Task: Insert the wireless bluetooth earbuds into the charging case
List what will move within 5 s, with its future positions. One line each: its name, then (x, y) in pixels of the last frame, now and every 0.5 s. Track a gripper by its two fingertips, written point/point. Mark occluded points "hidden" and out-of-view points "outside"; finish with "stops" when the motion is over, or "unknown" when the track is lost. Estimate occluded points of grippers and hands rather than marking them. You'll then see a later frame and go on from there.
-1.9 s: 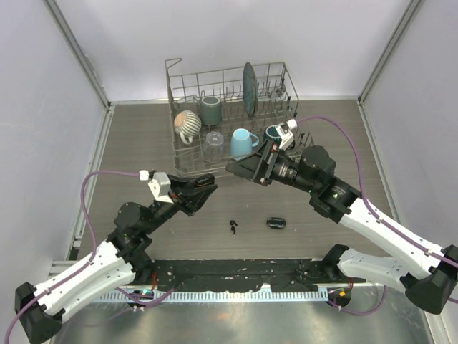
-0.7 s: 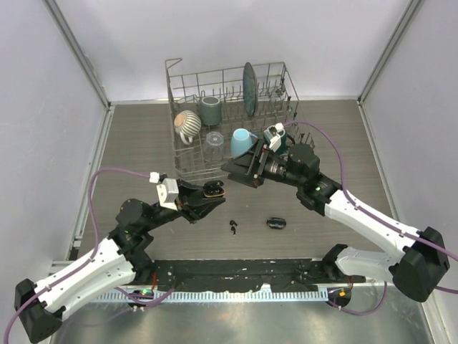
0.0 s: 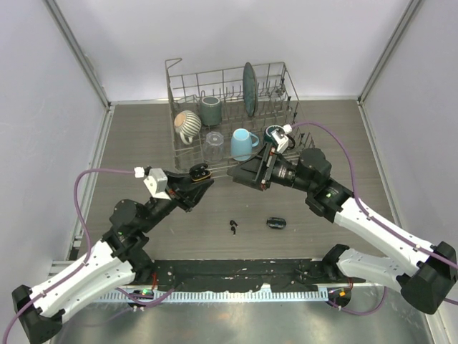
black charging case with gold rim: (200, 173) (203, 171) (203, 171) (205, 176) (208, 177) (209, 178) (208, 180) (208, 182) (200, 185) (188, 190) (189, 190)
robot's left gripper: (209, 173)/(213, 178) (211, 172)/(215, 176) (210, 172)/(215, 177) (213, 176)/(217, 182) (217, 180)/(221, 186) (218, 178)/(222, 185) (220, 181)/(223, 187) (220, 182)/(223, 188) (208, 185)/(211, 191) (196, 189)/(200, 194) (198, 189)/(202, 195)
robot's right gripper: (228, 172)/(234, 178) (228, 175)/(233, 181) (227, 178)/(232, 184) (216, 181)/(219, 189) (212, 179)/(213, 185) (212, 179)/(211, 184) (215, 181)/(216, 184) (215, 181)/(216, 185) (227, 185)/(236, 187) (242, 220)/(251, 219) (234, 223)/(245, 220)

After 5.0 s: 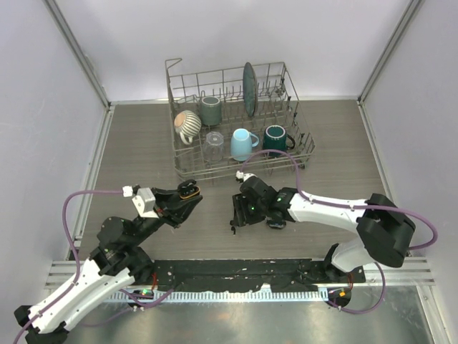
robot's right gripper: (235, 223)/(245, 220) (231, 223)/(240, 220) (231, 221)/(236, 219) (240, 218)/(244, 217) (243, 221)/(252, 218) (241, 220)/(250, 217) (243, 221)/(250, 218) (244, 220)/(250, 218) (244, 220)/(250, 218) (246, 219)/(250, 217) (244, 208)/(248, 206)

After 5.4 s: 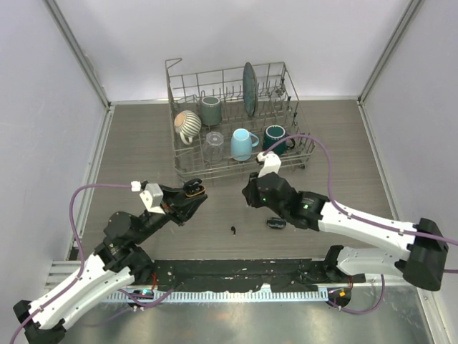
black charging case with gold rim: (194, 188) (199, 189) (202, 189) (203, 189) (202, 190) (201, 191) (203, 192) (204, 191) (202, 190) (200, 188) (196, 189)
robot's right gripper: (244, 191)/(249, 190) (240, 176)/(245, 174) (221, 177)/(225, 174) (208, 187)/(212, 183) (208, 185)/(212, 181) (206, 183)/(210, 179) (207, 186)/(211, 182) (209, 190)/(213, 185) (207, 192)/(212, 185) (201, 189)/(221, 172) (220, 172)/(245, 161)

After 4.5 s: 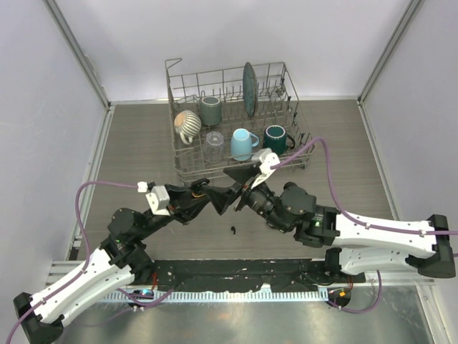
black charging case with gold rim: (200, 188) (196, 189) (191, 189) stops
black earbud: (233, 230) (233, 230) (233, 230) hidden hidden (238, 229) (245, 229) hidden hidden hidden hidden
robot's left gripper: (210, 188)/(213, 194) (208, 188)/(211, 194) (198, 188)/(202, 194) stops
robot's right gripper: (203, 186)/(223, 169) (224, 171)/(248, 161) (241, 210)/(256, 206) (235, 232)/(241, 229) (229, 227)/(234, 226) (234, 227)/(238, 225) (250, 227)/(254, 226) (249, 222)/(257, 220) (240, 227)/(249, 225) (243, 229)/(248, 227) (236, 231)/(239, 230)

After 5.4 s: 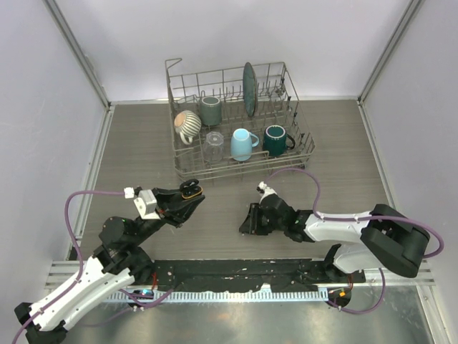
robot's right gripper: (240, 229)/(246, 230) (245, 228)/(252, 228) (234, 225)/(243, 223) (243, 226)/(249, 224) (255, 225)/(261, 223) (241, 225)/(254, 224) (244, 226)/(256, 227) (245, 228)/(255, 228) (242, 227)/(251, 227) stops

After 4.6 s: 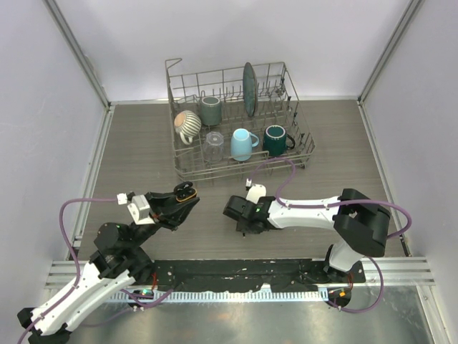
black charging case with gold rim: (185, 192) (185, 192) (186, 192) (187, 192) (187, 192) (190, 191) (194, 189) (198, 186) (198, 183) (201, 184) (203, 185)
black earbud: (244, 232) (244, 232) (244, 232) (244, 232) hidden hidden hidden (243, 179) (233, 185) hidden hidden
robot's left gripper: (194, 190)/(198, 196) (195, 191)/(199, 196) (196, 191)/(200, 197) (196, 191)/(200, 197) (196, 191)/(200, 197) (198, 191)/(202, 196) (203, 188)/(207, 194) (206, 186)/(210, 191) (206, 182)/(210, 188) (210, 182)/(214, 188) (213, 186)/(217, 192)
robot's right gripper: (242, 227)/(249, 228) (241, 228)/(249, 229) (241, 228)/(249, 229) (243, 229)/(249, 229) (244, 227)/(249, 228) (246, 207)/(250, 208) (247, 181)/(251, 181) (244, 174)/(248, 172) (235, 181)/(237, 176) (218, 188)/(220, 183) (208, 186)/(210, 181)

